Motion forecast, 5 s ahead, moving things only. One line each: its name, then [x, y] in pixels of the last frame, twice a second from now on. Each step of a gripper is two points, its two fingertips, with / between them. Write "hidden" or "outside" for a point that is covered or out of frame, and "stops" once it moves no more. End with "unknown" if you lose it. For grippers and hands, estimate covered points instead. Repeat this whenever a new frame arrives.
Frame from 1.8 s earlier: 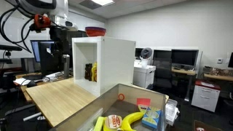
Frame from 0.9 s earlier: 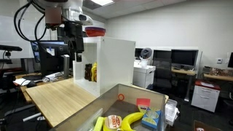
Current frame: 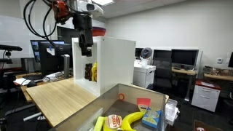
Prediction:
gripper: [89, 57]/[85, 56] [107, 61]/[103, 60] [117, 78]/[115, 74] [120, 83]/[119, 78] [127, 83]/[122, 79] [143, 96]/[131, 91] [139, 109]/[127, 102] [145, 116]/[131, 110] [146, 120]/[132, 113] [145, 126]/[131, 119] [146, 126]/[138, 122]

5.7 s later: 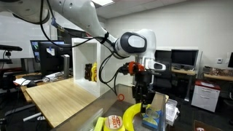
yellow toy banana: [132, 115] [136, 92] [139, 63] [140, 46] [136, 37] [126, 31] [112, 23] [103, 21] [99, 19] [96, 20] [94, 22]
gripper: [143, 113]/[138, 110] [148, 87]/[144, 85] [149, 56]/[144, 58] [145, 40]/[140, 43] [138, 30]/[133, 33] [126, 25]/[120, 27] [111, 17]/[106, 19] [99, 16]/[94, 19] [96, 15]/[92, 18] [93, 16]/[89, 19] [90, 18]/[86, 21]

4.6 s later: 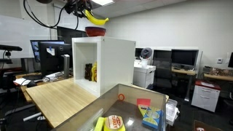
yellow toy banana: [95, 20] [94, 23] [92, 25] [91, 26] [91, 25] [90, 27] [90, 27] [90, 28] [90, 28] [90, 28] hidden
gripper: [92, 16]/[88, 19] [90, 19]/[86, 22] [91, 19]/[85, 23] [94, 14]/[85, 21] [101, 7]/[91, 14] [113, 1]/[102, 9] [133, 15]/[121, 22] [147, 38]/[134, 43] [147, 52]/[134, 55] [139, 67]/[128, 67] [135, 81]/[125, 79]

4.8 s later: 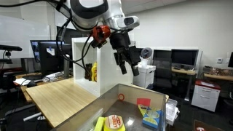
gripper: [136, 76]/[125, 75] [129, 90]/[122, 85] [123, 96]/[123, 89] [121, 98]/[128, 92] [125, 114]/[138, 105] [134, 123]/[145, 113] [144, 126]/[151, 116] outside/[151, 124] outside outside outside

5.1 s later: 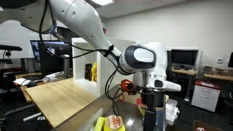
gripper: outside outside outside [143, 130]/[143, 130] [144, 127]/[144, 127] outside outside outside outside outside [128, 121]/[128, 120]

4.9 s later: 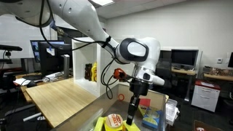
yellow orange juice bottle: [133, 129] [132, 126] [132, 125] [132, 125] [133, 125] [136, 126] [136, 126] [138, 126] [150, 117] [157, 107] [154, 96]
yellow toy turkey package: [114, 123] [114, 119] [114, 119] [114, 119] [115, 119] [119, 120] [120, 120] [120, 120] [122, 120] stops
translucent grey plastic bin: [117, 113] [117, 113] [117, 113] [117, 113] [118, 113] [123, 114] [123, 114] [123, 114] [125, 114] stops
blue toy food box: [152, 118] [152, 118] [152, 118] [152, 118] [152, 118] hidden hidden [160, 121] [162, 122] stops
gripper: [129, 124]/[129, 123] [126, 116]/[127, 115] [134, 121]/[136, 117] [138, 125]/[145, 117] [141, 129]/[152, 122] outside outside outside [164, 129]/[168, 126] [176, 109]/[178, 106] [172, 94]/[173, 91]

